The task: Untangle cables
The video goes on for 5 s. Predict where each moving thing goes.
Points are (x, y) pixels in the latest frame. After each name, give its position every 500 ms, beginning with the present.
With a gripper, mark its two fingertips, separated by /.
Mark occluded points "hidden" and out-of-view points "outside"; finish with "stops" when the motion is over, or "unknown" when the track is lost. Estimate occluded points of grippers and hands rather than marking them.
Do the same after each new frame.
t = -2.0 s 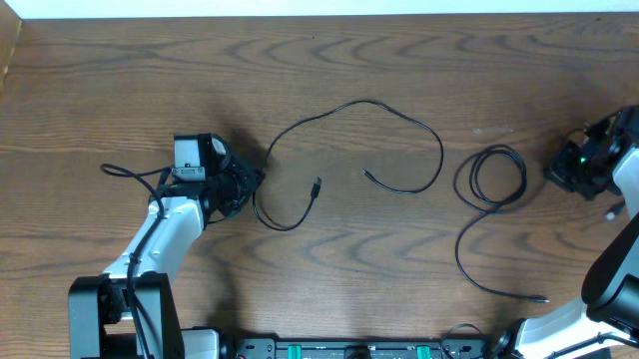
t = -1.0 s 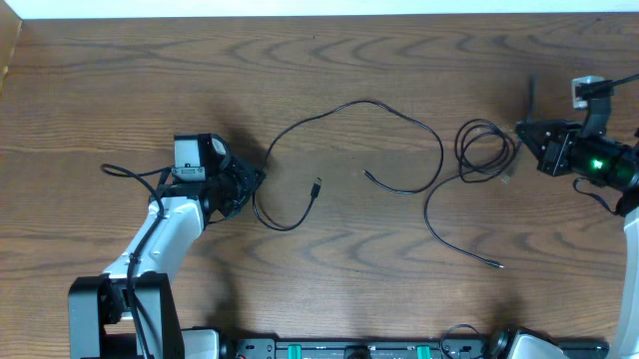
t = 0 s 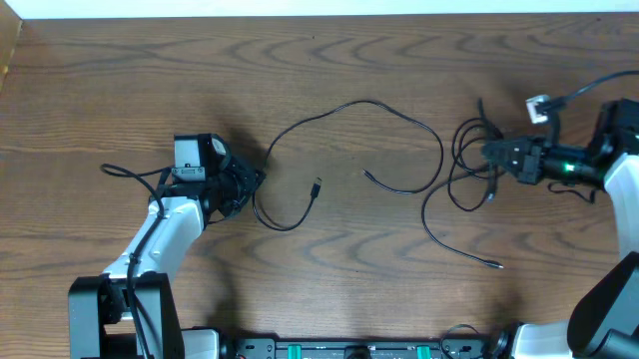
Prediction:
long coiled black cable: (468, 176) (468, 177) (468, 178) (467, 179) (504, 163) (540, 147) (564, 137) (570, 137) (575, 137) stops
robot's left gripper: (257, 182)/(264, 173) (256, 183)/(265, 173) (255, 184)/(266, 171) (254, 186)/(267, 170) (252, 190)/(269, 169) (251, 191)/(270, 167) (251, 191)/(271, 167) (251, 191)/(271, 167) (250, 192)/(271, 167) (249, 193)/(272, 165) (262, 182)/(266, 174)
robot's right gripper: (483, 149)/(483, 149) (498, 148)/(506, 150) (495, 149)/(522, 163) (477, 154)/(507, 174) (501, 165)/(501, 165) (570, 145)/(570, 145) (626, 119)/(626, 119) (613, 137)/(630, 154) outside (529, 95)/(566, 124) (446, 139)/(487, 159)

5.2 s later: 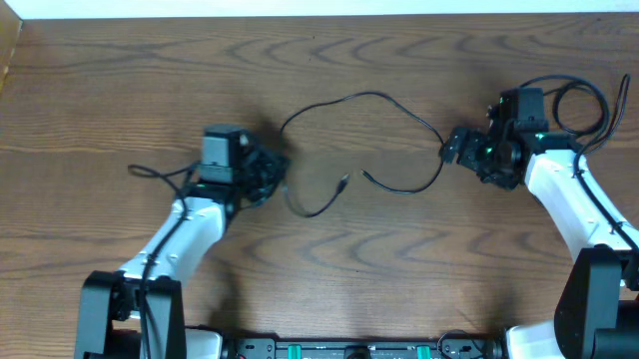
short black USB cable: (360, 156) (371, 150) (369, 151) (359, 151) (349, 152) (339, 153) (340, 155) stops
robot's left gripper: (285, 167)/(289, 161) (308, 179)/(332, 152) (277, 170)/(305, 140) (244, 145)/(278, 122) (208, 165)/(240, 135) (194, 177)/(225, 144) (185, 177)/(217, 144) (171, 177)/(206, 144) (133, 217)/(161, 173) (143, 216)/(169, 172) (144, 218)/(170, 175)
robot's right gripper: (442, 149)/(482, 170) (442, 156)/(476, 178) (436, 169)/(459, 185) (425, 173)/(443, 185) (431, 175)/(431, 175) (413, 151)/(413, 151) (355, 146)/(355, 146) (324, 176)/(340, 176) (304, 197)/(332, 218) (292, 213)/(304, 229) (303, 211)/(303, 211)

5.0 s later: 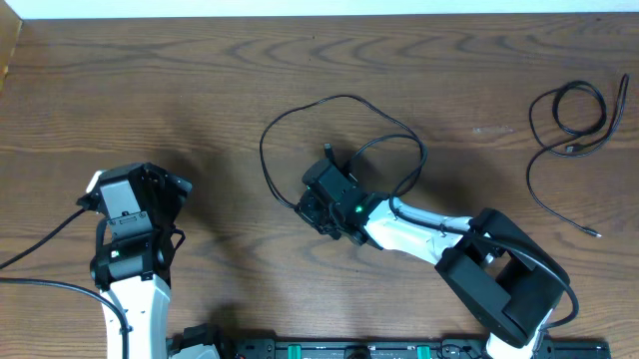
short black USB cable: (339, 159) (339, 157) (339, 154) (337, 150) (345, 147) (359, 143) (369, 146) (378, 150) (375, 151) (370, 151) (405, 131)
robot's left gripper: (144, 218)/(170, 175) (144, 221)/(171, 177) (148, 224)/(175, 180) (149, 228)/(176, 184) stops
robot's right gripper: (303, 211)/(303, 211) (293, 193)/(311, 216) (285, 183)/(294, 212) (290, 195)/(290, 195) (305, 174)/(305, 174) (366, 153)/(366, 153) (415, 156)/(418, 157) (416, 153)/(448, 161) (411, 159)/(450, 168) (422, 158)/(423, 158) (454, 131)/(454, 131)

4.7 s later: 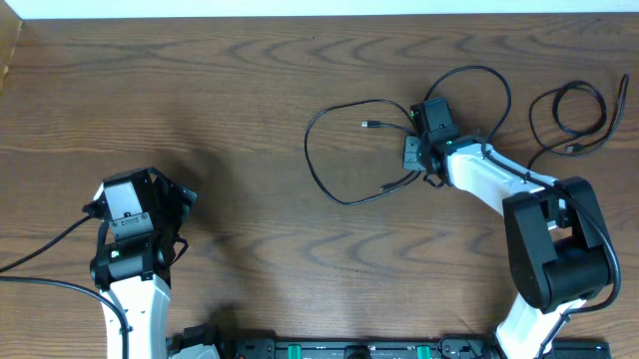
short black USB cable: (367, 151) (429, 118) (448, 113) (448, 113) (448, 113) (448, 113) (448, 113) (448, 113) (448, 113) (462, 110) (488, 110)
robot's right gripper: (421, 152)/(421, 152) (487, 123)/(487, 123) (493, 115)/(527, 126) (532, 106)/(532, 106) (550, 121)/(550, 121) (566, 104)/(566, 104) (472, 89)/(472, 89) (379, 124)/(379, 124) (363, 116)/(363, 116) (395, 107)/(395, 107) (434, 89)/(434, 89)

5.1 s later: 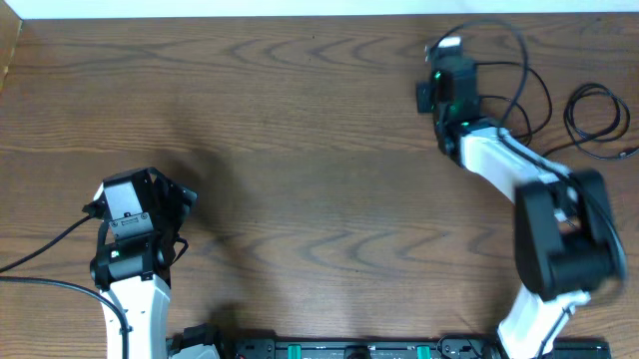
robot's right gripper: (438, 69)/(438, 69) (470, 40)/(470, 40) (526, 43)/(526, 43) (555, 105)/(555, 105) (620, 140)/(622, 140) (632, 184)/outside (629, 235)/outside (617, 256)/outside (595, 260)/outside (589, 255)/outside (531, 259)/outside

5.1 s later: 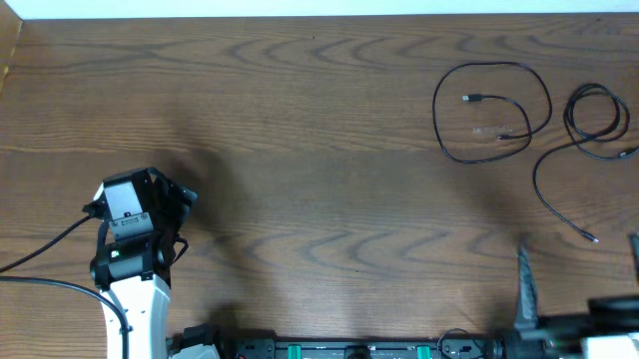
robot's left gripper: (150, 231)/(177, 187) (150, 231)/(177, 188) (150, 231)/(177, 188) (150, 231)/(177, 188) (150, 231)/(177, 188) (150, 231)/(177, 188) (150, 231)/(177, 188) (150, 231)/(177, 188) (150, 231)/(177, 188) (150, 231)/(177, 188) (154, 239)/(189, 199)
robot's right gripper: (521, 250)/(625, 234) (486, 205)/(562, 185) (474, 196)/(537, 182) (475, 197)/(533, 188) (476, 201)/(532, 197) (483, 199)/(539, 199) stops

